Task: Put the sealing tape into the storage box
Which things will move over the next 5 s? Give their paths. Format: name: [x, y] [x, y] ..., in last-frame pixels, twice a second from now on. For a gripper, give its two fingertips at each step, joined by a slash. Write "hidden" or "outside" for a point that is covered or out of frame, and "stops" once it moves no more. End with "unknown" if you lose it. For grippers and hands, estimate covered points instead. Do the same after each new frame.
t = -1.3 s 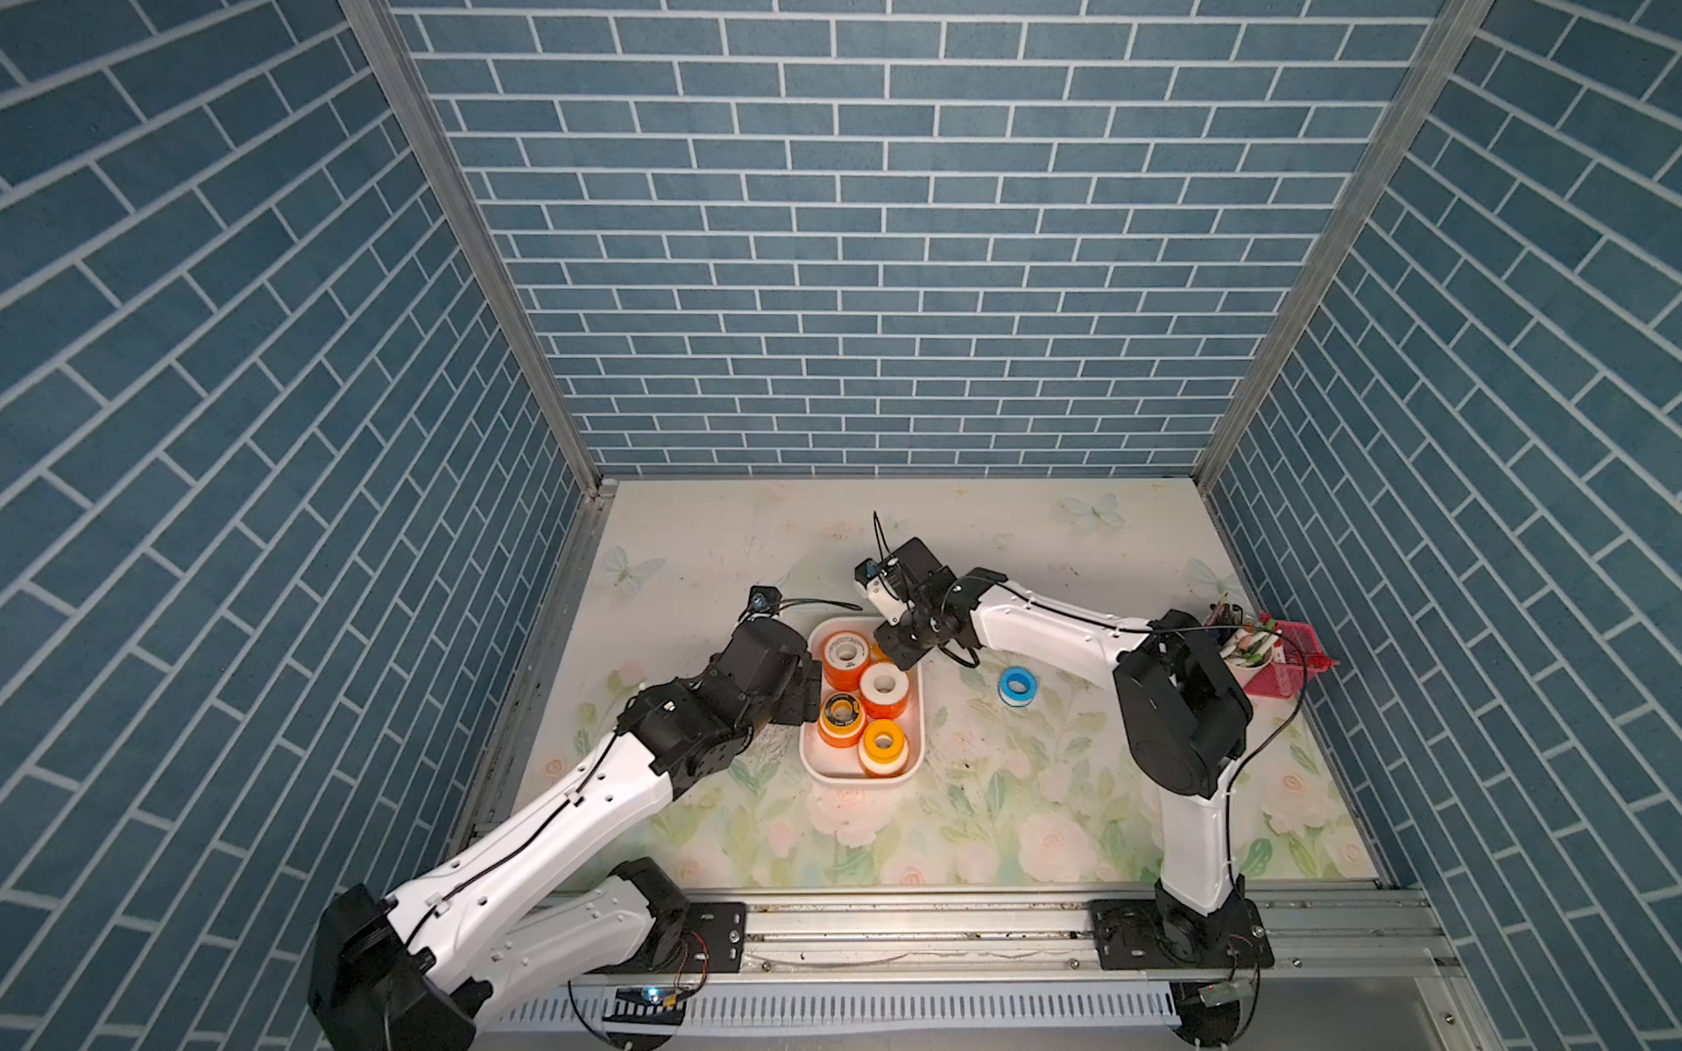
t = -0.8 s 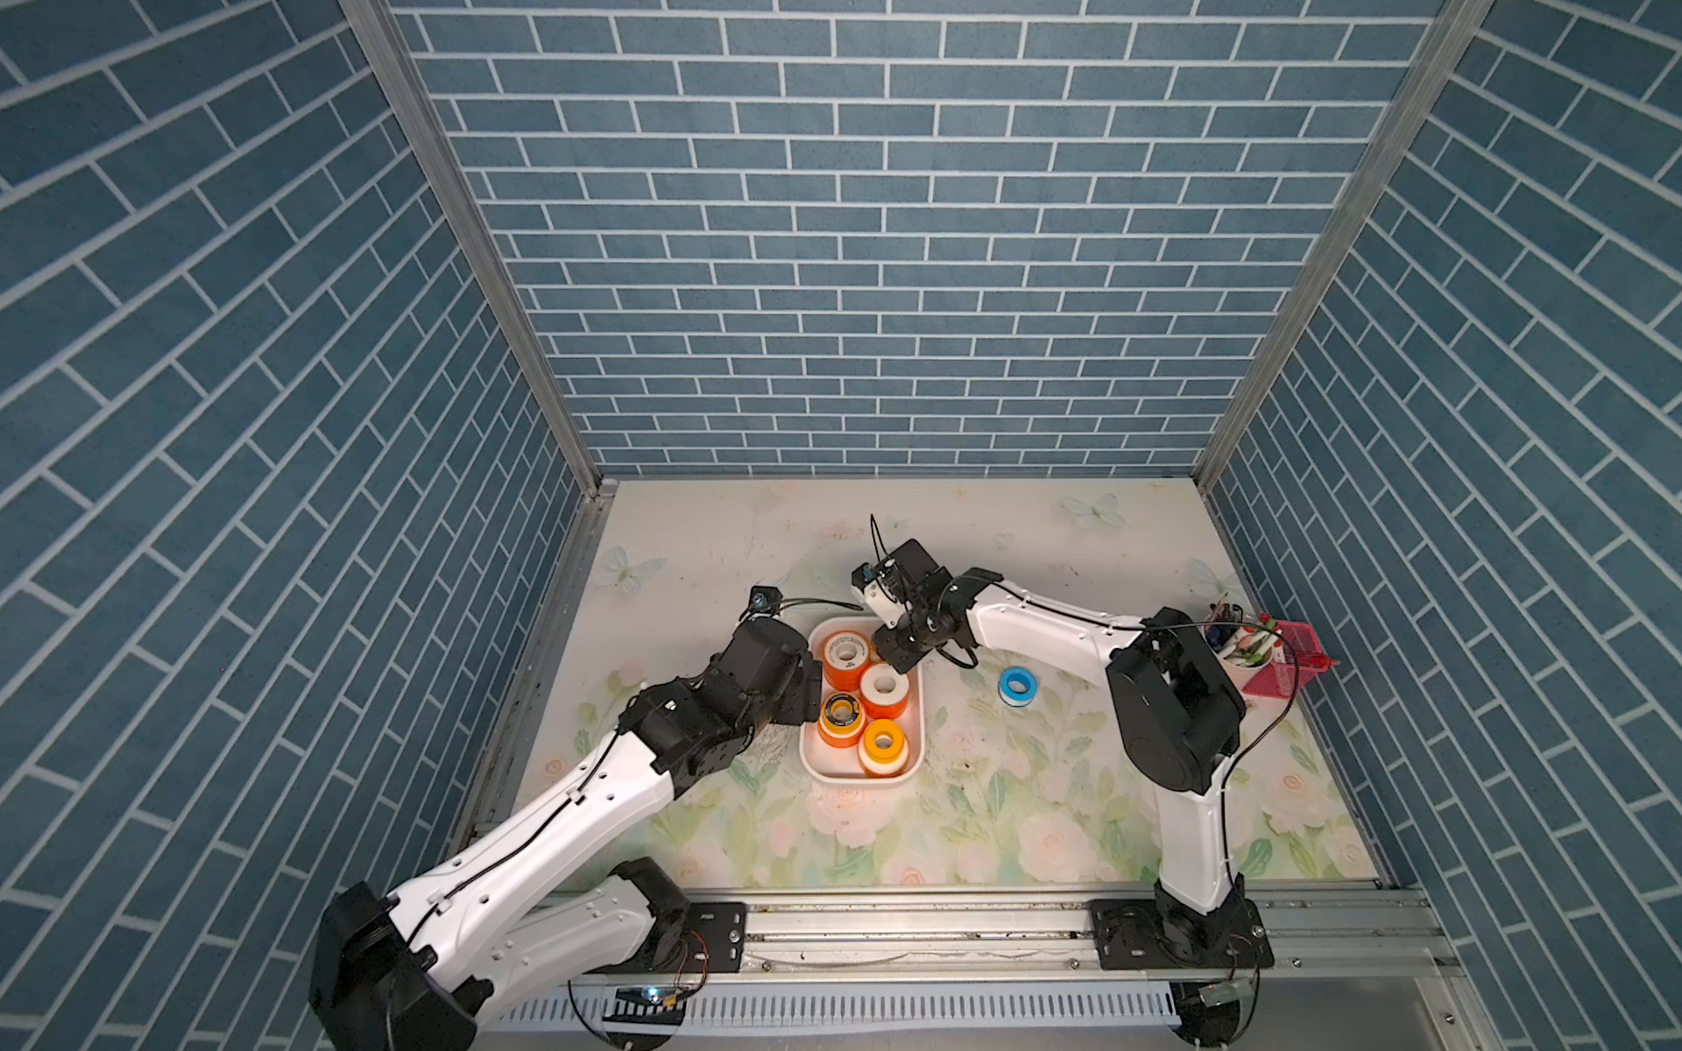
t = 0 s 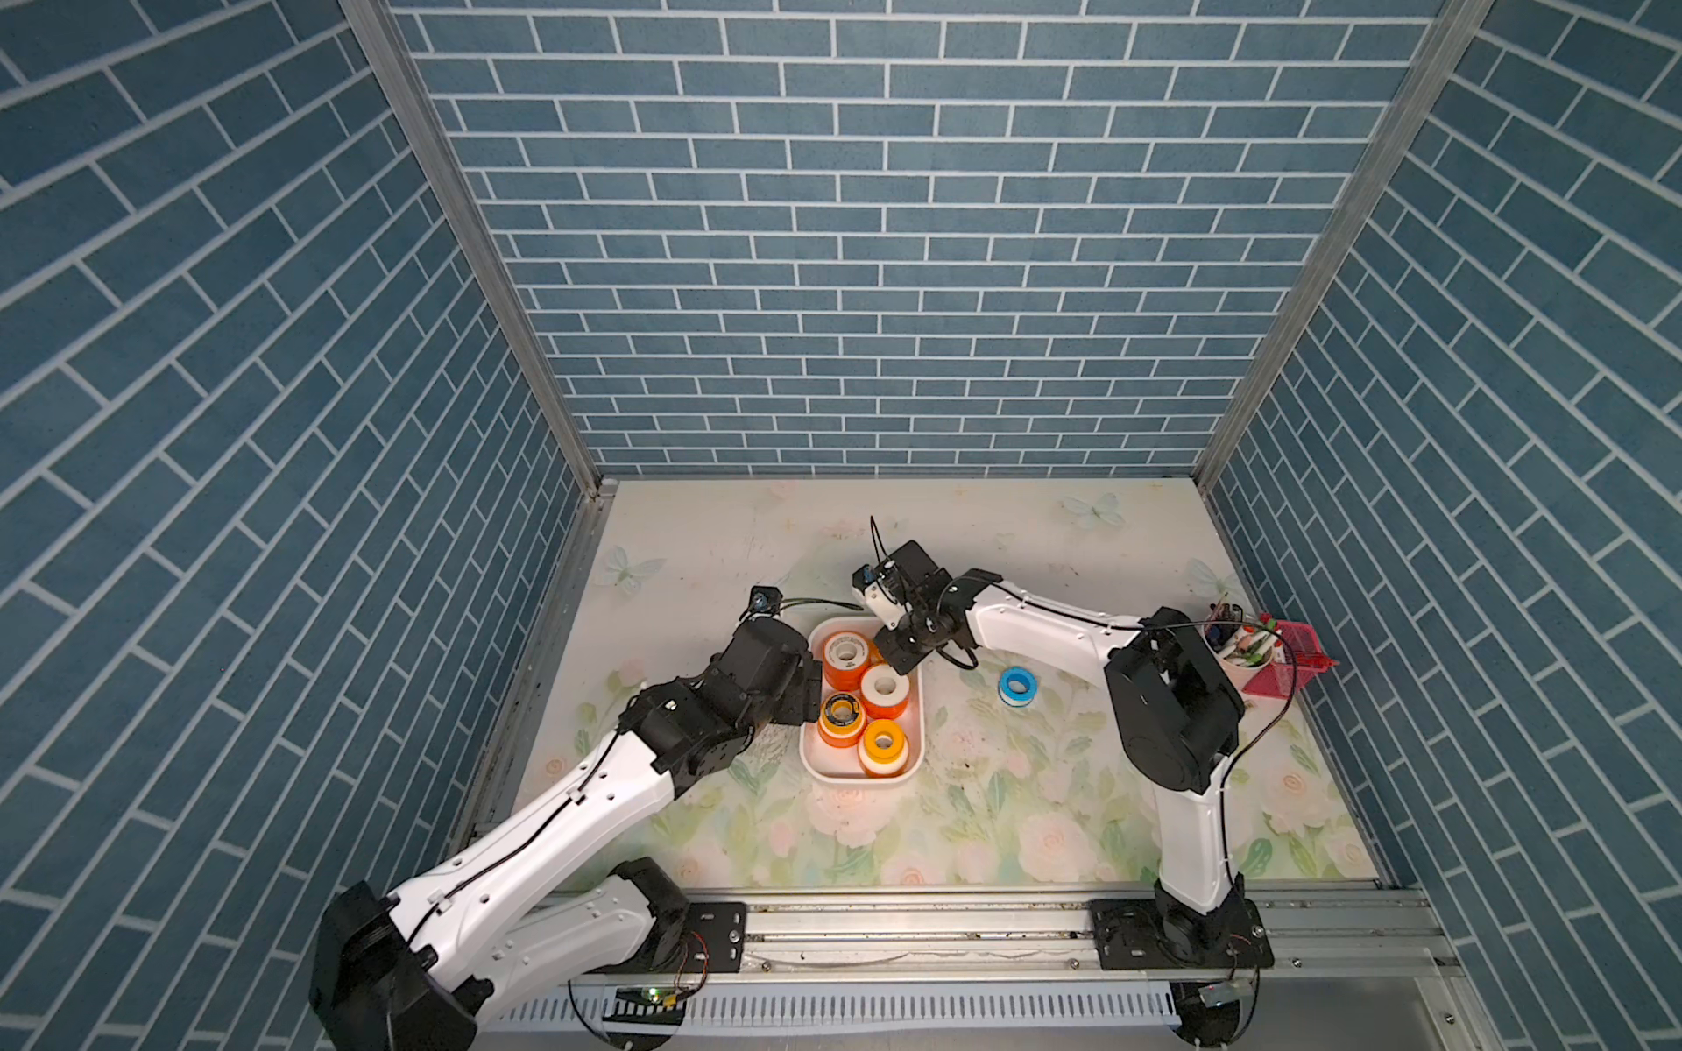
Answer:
yellow sealing tape roll: [886, 652] [878, 623] [838, 644] [836, 646] [842, 646] [844, 646] [844, 646] hidden [844, 646] stops
left gripper: [804, 667]/[812, 715] [804, 667]/[812, 715] [804, 667]/[812, 715] [804, 667]/[812, 715] [804, 667]/[812, 715] [804, 667]/[812, 715] [842, 655]/[844, 706] [966, 653]/[959, 703] [1029, 665]/[1027, 712] [1020, 670]/[1022, 712] [1013, 669]/[1016, 706]
right gripper: [875, 638]/[901, 670] [878, 615]/[901, 649] [846, 633]/[857, 657] [844, 636]/[854, 660] [848, 634]/[858, 660] [862, 635]/[876, 662] [972, 621]/[992, 664] [1070, 653]/[1077, 700] [1098, 662]/[1095, 704] stops

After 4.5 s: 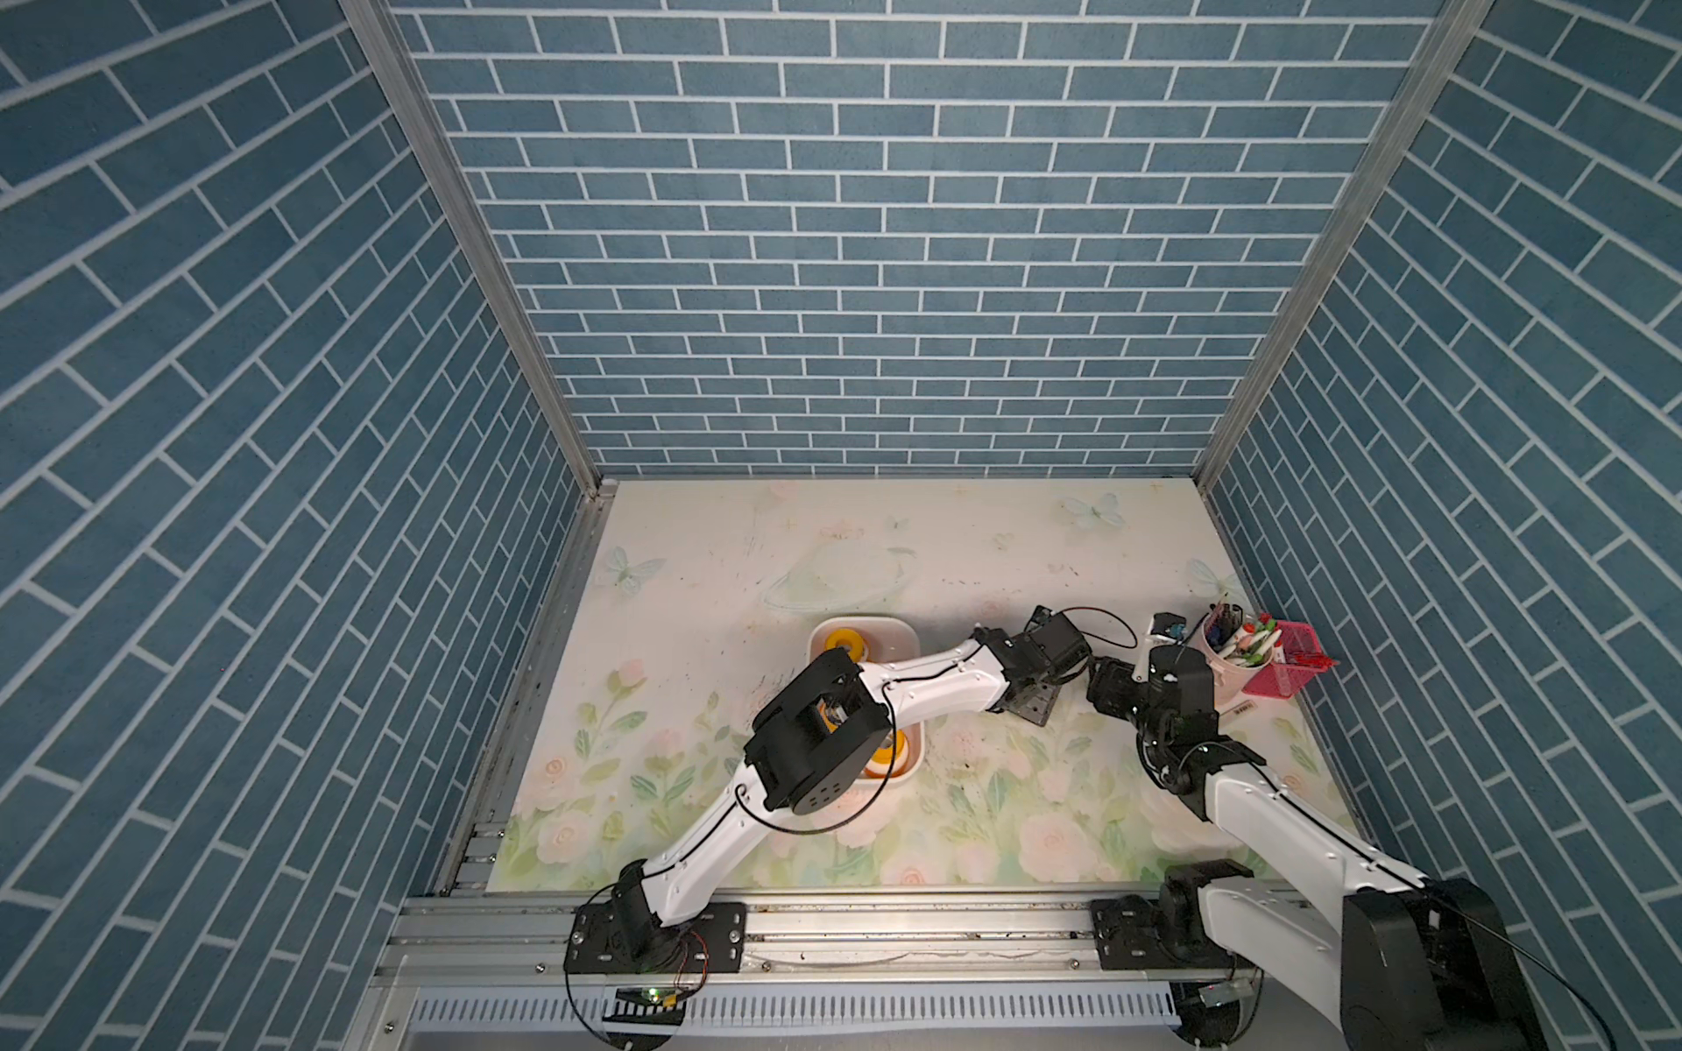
left gripper: [1020, 670]/[1022, 712] [1013, 669]/[1016, 706] [985, 662]/[991, 699] [883, 670]/[891, 707] [883, 670]/[891, 707] [883, 664]/[892, 702] [880, 661]/[897, 703] [843, 656]/[874, 688] [671, 650]/[748, 631] [634, 645]/[719, 628] [638, 625]/[724, 616]
right gripper: [1093, 662]/[1091, 704] [1090, 662]/[1088, 704] [1088, 662]/[1088, 704] [1085, 662]/[1085, 704] [1085, 662]/[1085, 704] [1083, 665]/[1085, 707] [1083, 665]/[1085, 707] [1089, 658]/[1100, 695] [1119, 624]/[1171, 637] [1121, 632]/[1187, 638] [1120, 640]/[1190, 643]

